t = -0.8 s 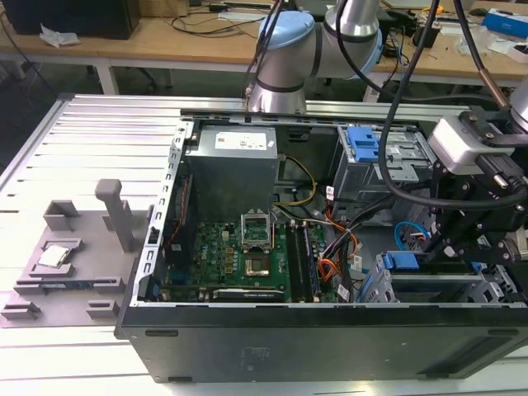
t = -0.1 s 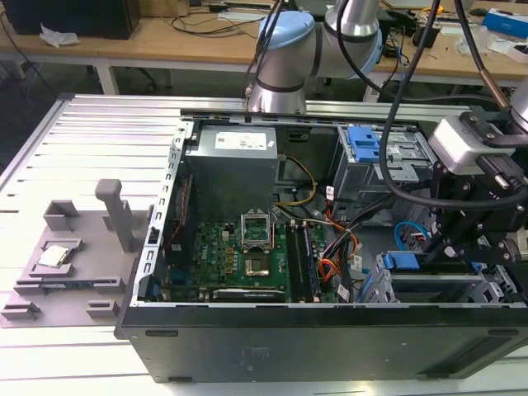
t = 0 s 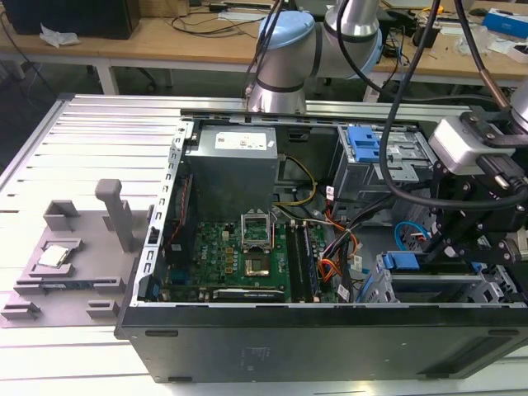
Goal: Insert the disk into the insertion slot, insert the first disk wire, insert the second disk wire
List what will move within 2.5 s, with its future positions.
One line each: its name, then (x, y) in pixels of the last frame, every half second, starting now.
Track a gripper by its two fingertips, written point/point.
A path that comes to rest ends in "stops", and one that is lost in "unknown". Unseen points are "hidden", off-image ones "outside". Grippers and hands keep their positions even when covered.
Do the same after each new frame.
gripper: (430, 252)/(433, 257) (430, 252)/(433, 257) (430, 252)/(433, 257) (430, 252)/(433, 257) (437, 239)/(443, 249) (447, 234)/(447, 235)

